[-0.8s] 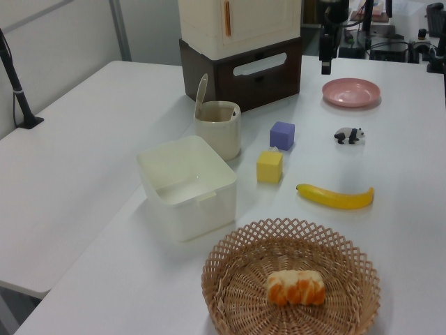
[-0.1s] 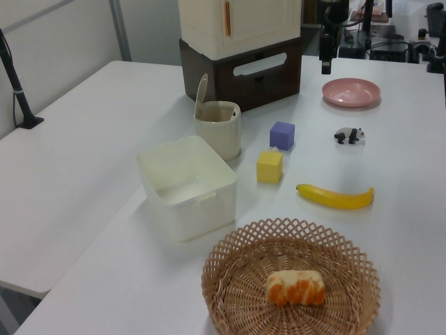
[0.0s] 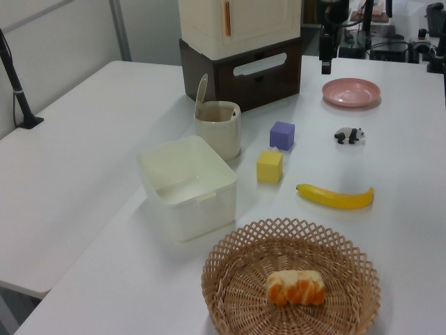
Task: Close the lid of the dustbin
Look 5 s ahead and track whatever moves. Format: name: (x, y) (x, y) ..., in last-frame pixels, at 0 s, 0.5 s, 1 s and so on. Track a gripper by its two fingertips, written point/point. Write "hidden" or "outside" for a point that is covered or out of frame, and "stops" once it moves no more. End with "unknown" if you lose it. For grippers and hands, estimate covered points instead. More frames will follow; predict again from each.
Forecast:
gripper: (333, 59)/(327, 74) (333, 59)/(327, 74) (331, 68)/(328, 74) (329, 73)/(329, 73) (318, 75)/(318, 75) (290, 63)/(290, 63) (252, 58)/(252, 59) (217, 58)/(217, 58) (199, 65)/(199, 65) (194, 68)/(194, 68) (199, 70)/(199, 70)

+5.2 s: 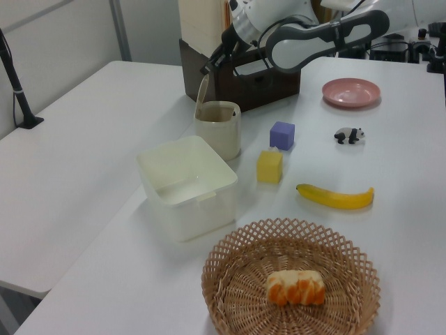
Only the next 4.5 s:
cream dustbin lid: (202, 96) (206, 99) (212, 104) (215, 111) stops
gripper: (203, 72)/(203, 72) (211, 81)/(211, 82) (219, 95)/(219, 95) (224, 109)/(224, 109) (225, 111)/(225, 111) (234, 102)/(234, 102) (274, 78)/(274, 78) (321, 61)/(321, 61) (335, 52)/(331, 61) (336, 46)/(330, 61)

